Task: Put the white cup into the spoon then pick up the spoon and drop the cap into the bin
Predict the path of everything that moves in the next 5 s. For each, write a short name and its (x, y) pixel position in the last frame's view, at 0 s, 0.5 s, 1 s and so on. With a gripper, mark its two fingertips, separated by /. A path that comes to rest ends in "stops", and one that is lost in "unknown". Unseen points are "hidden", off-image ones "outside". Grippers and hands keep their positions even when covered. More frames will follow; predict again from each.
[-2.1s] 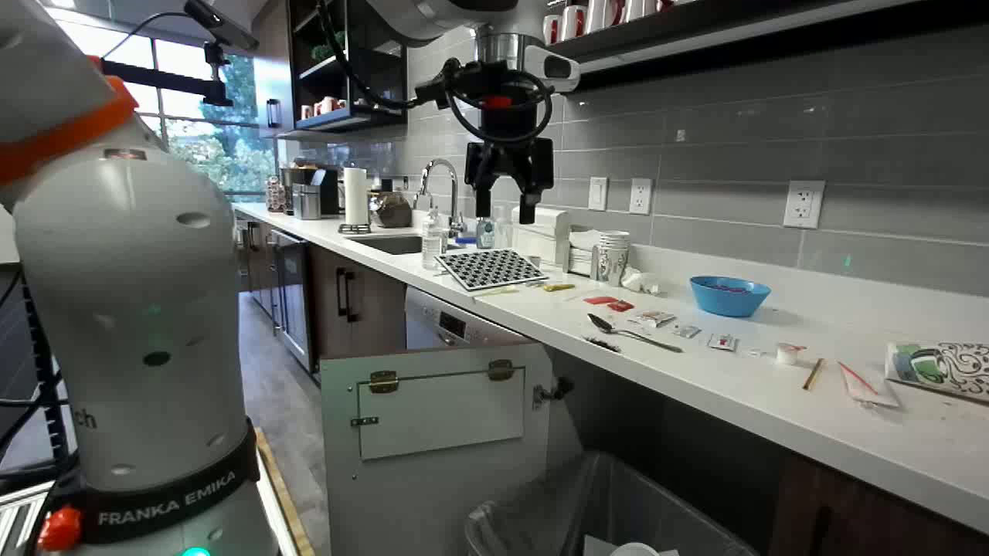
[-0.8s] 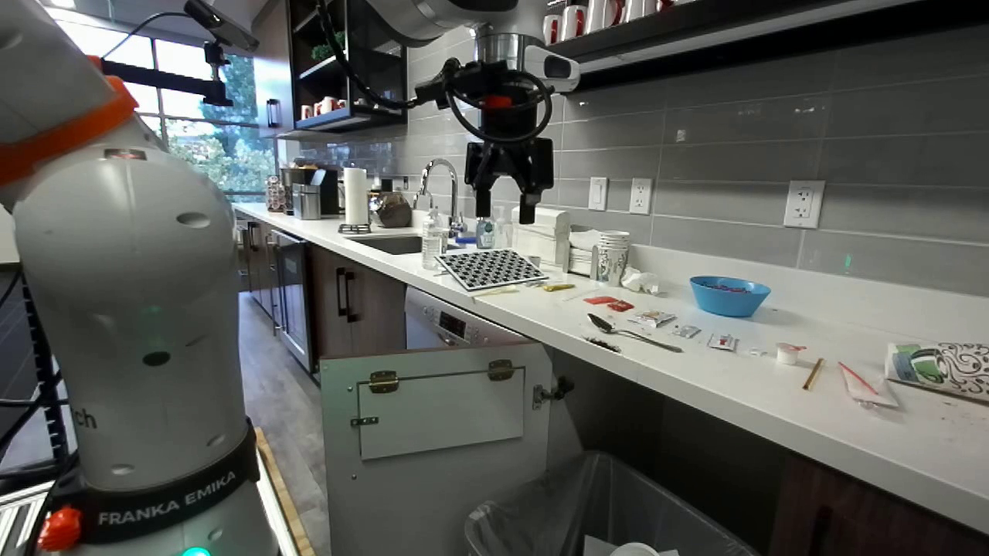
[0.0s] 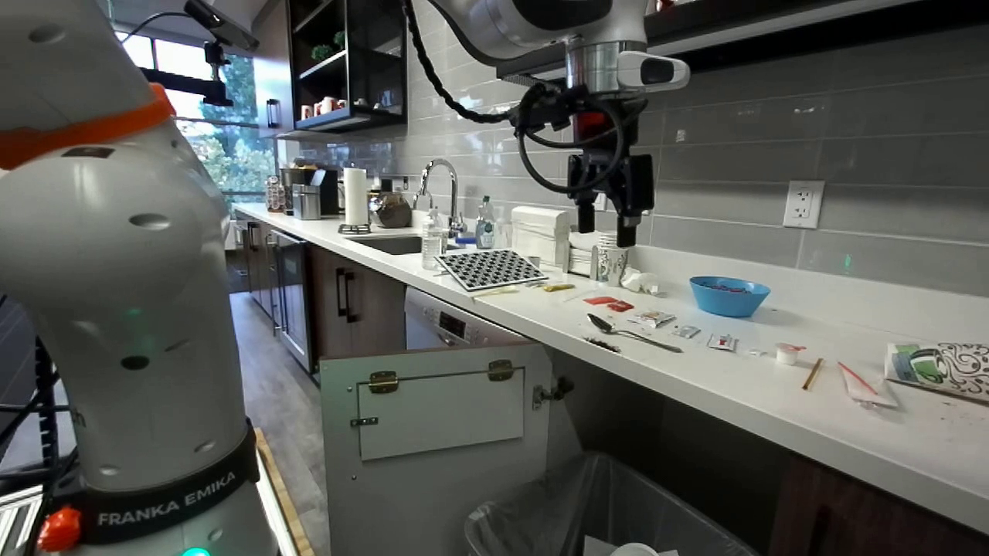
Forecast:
gripper: (626, 246)/(588, 234) (684, 246)/(639, 237) (714, 250)/(665, 243) (715, 249)/(665, 242) (752, 257)/(695, 250) (772, 283)/(715, 274) (776, 310)/(719, 296) (774, 326)/(720, 308) (784, 335)/(732, 317) (794, 337)/(744, 320) (809, 348)/(761, 334)

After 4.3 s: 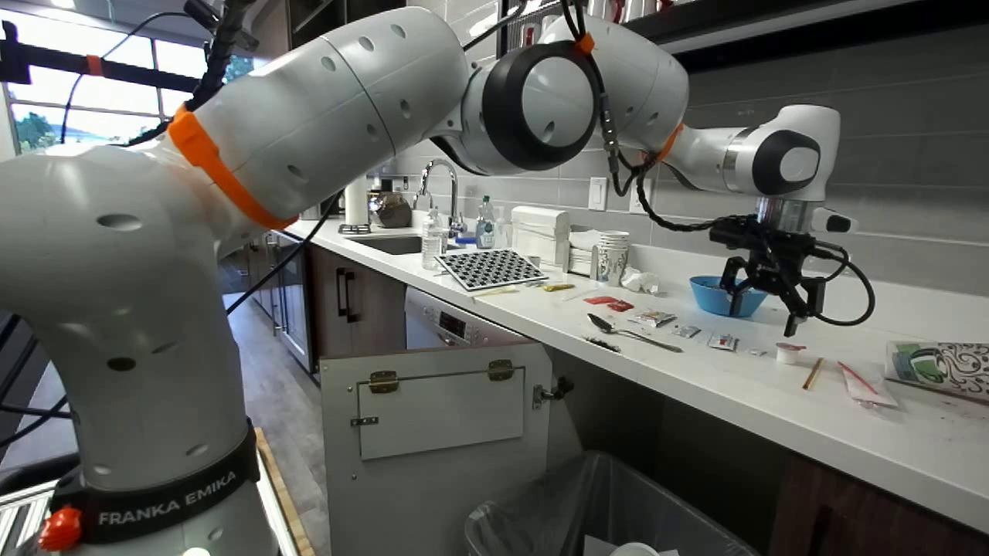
small white cup: (788, 354) (788, 354) (788, 354) (788, 354) (790, 355) (791, 355) (789, 350) (779, 333) (732, 291) (683, 277) (652, 276)
gripper: (788, 335)/(736, 317) (796, 344)/(748, 328) (821, 353)/(773, 339) (824, 353)/(777, 340) (816, 355)/(784, 345) (809, 355)/(786, 347) (805, 355)/(789, 350) (800, 337)/(785, 333) (747, 290)/(731, 288) (680, 273)/(666, 273) (675, 274)/(660, 274)

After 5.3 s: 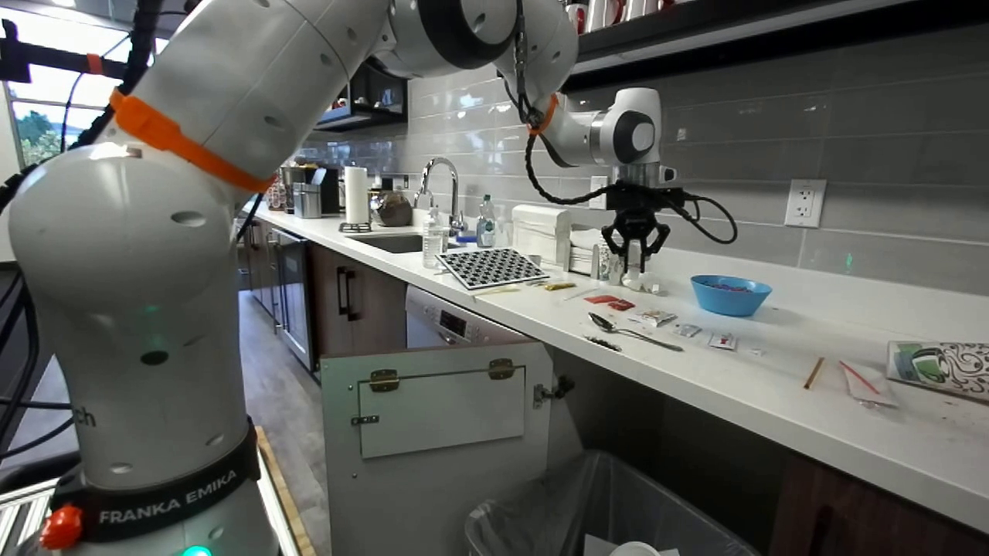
small white cup: (632, 273) (608, 290) (591, 303) (599, 305) (609, 313) (607, 316) (601, 317) (595, 319) stops
gripper: (641, 272)/(628, 272) (603, 288)/(591, 287) (601, 304)/(589, 301) (607, 302)/(596, 299) (621, 316)/(610, 312) (618, 321)/(607, 317) (610, 320)/(599, 315) (606, 321)/(595, 316) (602, 323)/(591, 318) (604, 326)/(586, 317) (617, 323)/(586, 307)

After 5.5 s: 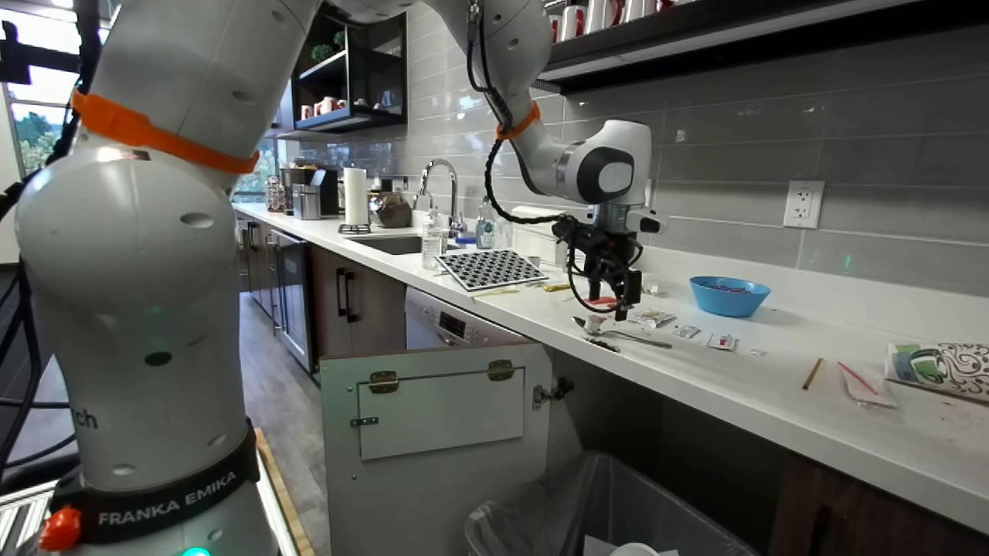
gripper: (620, 319)/(595, 301) (619, 324)/(598, 305) (632, 334)/(624, 316) (641, 329)/(635, 312) (631, 336)/(627, 319) (623, 339)/(621, 325) stops

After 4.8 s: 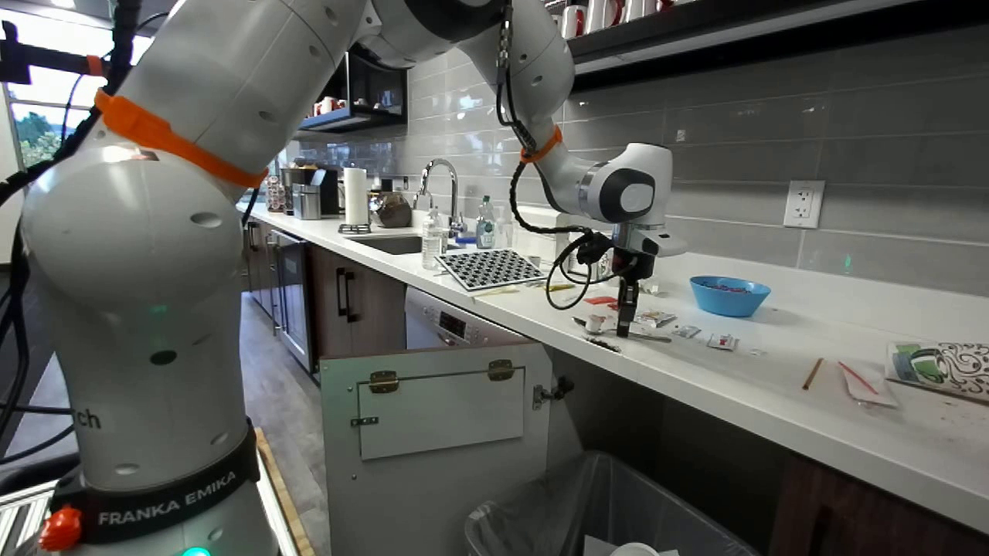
small white cup: (593, 324) (593, 324) (593, 323) (586, 312) (580, 301) (570, 292) (544, 293) (542, 301) (536, 305) (528, 307) (520, 303)
metal spoon: (621, 330) (621, 330) (620, 329) (614, 319) (608, 308) (597, 300) (571, 300) (568, 305) (563, 308) (556, 311) (552, 303)
gripper: (623, 335)/(622, 332) (623, 334)/(622, 332) (623, 335)/(623, 332) (628, 332)/(628, 330) (625, 317)/(625, 315) (598, 301)/(598, 299) (573, 301)/(573, 299) (574, 307)/(575, 305) (574, 307)/(575, 305) (564, 314)/(565, 313) (553, 303)/(556, 303)

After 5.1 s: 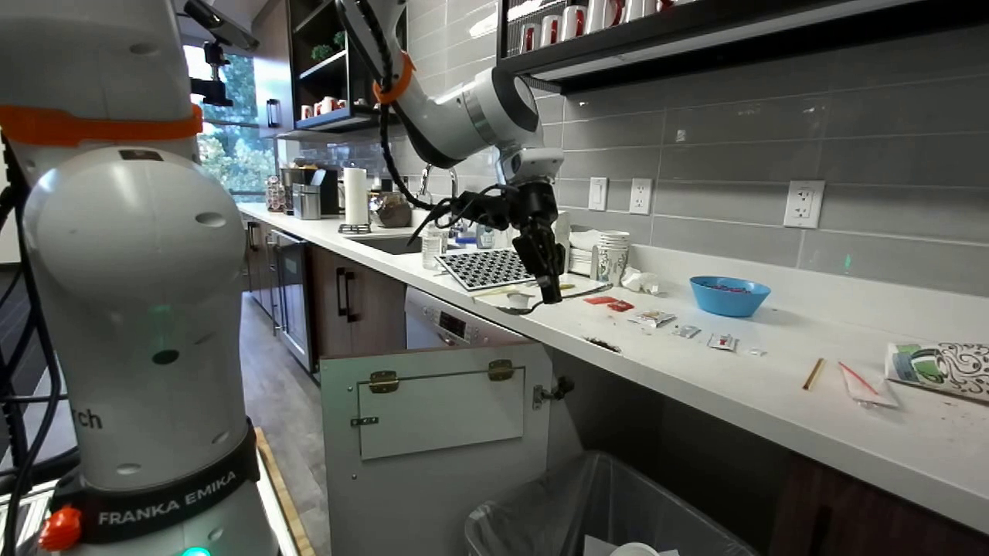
small white cup: (518, 301) (531, 304) (544, 301) (557, 297) (570, 293) hidden hidden hidden hidden hidden hidden
metal spoon: (552, 300) (566, 300) (582, 292) (598, 284) (613, 276) (618, 259) (624, 244) (632, 252) (653, 270) (670, 283) (677, 287)
gripper: (554, 301)/(557, 301) (566, 300)/(570, 300) (583, 297)/(587, 298) (600, 288)/(604, 290) (613, 278)/(617, 281) (621, 261)/(625, 265) (627, 241)/(631, 245) (632, 241)/(636, 245) (656, 271)/(659, 272) (682, 287)/(683, 286) (675, 292)/(675, 289)

